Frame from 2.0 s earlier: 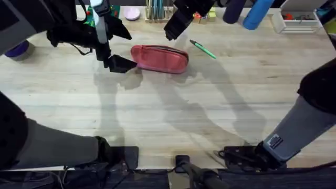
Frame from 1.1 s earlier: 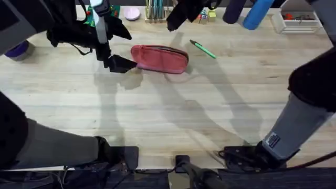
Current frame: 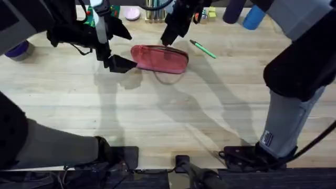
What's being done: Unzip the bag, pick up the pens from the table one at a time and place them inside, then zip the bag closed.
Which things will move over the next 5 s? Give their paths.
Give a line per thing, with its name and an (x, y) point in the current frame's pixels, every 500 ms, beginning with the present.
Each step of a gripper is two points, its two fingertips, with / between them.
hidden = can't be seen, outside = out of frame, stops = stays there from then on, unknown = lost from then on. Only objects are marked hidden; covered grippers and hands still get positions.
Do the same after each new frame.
robot's right gripper: (164, 42)/(164, 42) (164, 50)/(164, 50) (164, 55)/(164, 54) (163, 62)/(166, 49) (163, 65)/(166, 49) (162, 65)/(167, 49) (167, 53)/(176, 40) (177, 32)/(190, 18) (194, 27)/(211, 12) (197, 30)/(214, 15) (203, 28)/(220, 14)

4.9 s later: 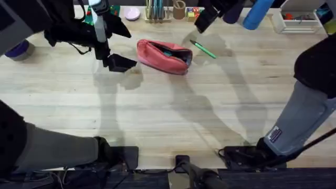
green pen with black tip: (203, 49) (203, 49) (203, 49) (203, 49) (203, 49) (203, 49) (204, 48) (205, 47) (205, 36) (204, 40) (200, 53)
robot's right gripper: (201, 29)/(218, 14) (204, 26)/(222, 11) (203, 31)/(220, 18) (199, 44)/(214, 32) (196, 53)/(211, 43) (198, 52)/(210, 44) (204, 47)/(204, 46) (204, 46)/(204, 46) (206, 30)/(206, 30) (202, 36)/(202, 36) (200, 53)/(200, 53)

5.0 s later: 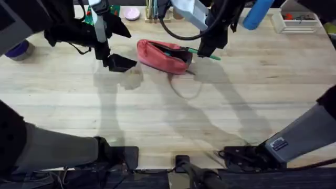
green pen with black tip: (200, 53) (190, 49) (181, 54) (171, 55) hidden hidden hidden (169, 56) stops
robot's left gripper: (131, 37)/(137, 61) (131, 37)/(137, 61) (131, 37)/(137, 61) (131, 37)/(137, 61) (131, 37)/(137, 61) (131, 37)/(137, 61) (131, 37)/(137, 60) (124, 31)/(131, 59) (103, 22)/(116, 50) (105, 24)/(117, 52) (113, 35)/(121, 57)
robot's right gripper: (200, 53)/(200, 53) (190, 49)/(190, 49) (181, 54)/(181, 54) (169, 55)/(169, 55) (167, 57)/(167, 52) (166, 66)/(169, 45) (166, 66)/(169, 45) (165, 59)/(170, 38) (159, 44)/(175, 25) (151, 31)/(177, 26) (134, 36)/(164, 34)

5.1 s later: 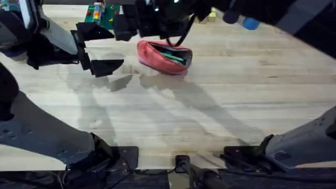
robot's right gripper: (129, 36)/(160, 34) (118, 35)/(154, 33) (119, 28)/(156, 28) (119, 28)/(156, 28) (120, 38)/(154, 37) (122, 38)/(155, 37) (124, 40)/(155, 41) (122, 44)/(150, 45) (123, 44)/(149, 46) (124, 42)/(148, 45) (129, 44)/(148, 46)

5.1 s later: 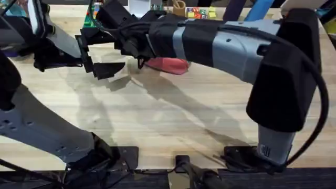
robot's left gripper: (116, 41)/(124, 61) (116, 41)/(124, 61) (116, 41)/(124, 61) (116, 41)/(124, 61) (116, 41)/(124, 61) (116, 41)/(124, 61) (121, 38)/(128, 60) (129, 30)/(136, 51) (133, 35)/(139, 53) (135, 38)/(141, 55) (139, 47)/(139, 47)
robot's right gripper: (130, 44)/(147, 46) (137, 45)/(145, 46) (142, 46)/(142, 46) (142, 45)/(142, 45) (140, 40)/(140, 40) stops

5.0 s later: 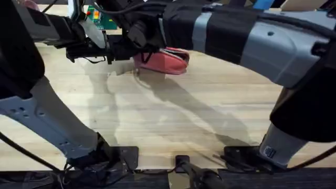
robot's left gripper: (139, 47)/(139, 47) (139, 47)/(139, 47) (139, 47)/(139, 47) (139, 47)/(139, 47) (141, 48)/(141, 48) (142, 48)/(142, 48) (143, 48)/(143, 48) (143, 48)/(143, 48) (139, 48)/(139, 48) (136, 39)/(142, 56) (133, 41)/(138, 54)
robot's right gripper: (139, 43)/(140, 43) (141, 42)/(141, 42) (155, 44)/(156, 44) (175, 47)/(175, 47) (189, 46)/(189, 46) (198, 47)/(198, 47) (199, 53)/(199, 53) (198, 53)/(199, 53) (199, 41)/(224, 45) (196, 33)/(224, 34) (197, 32)/(226, 32)

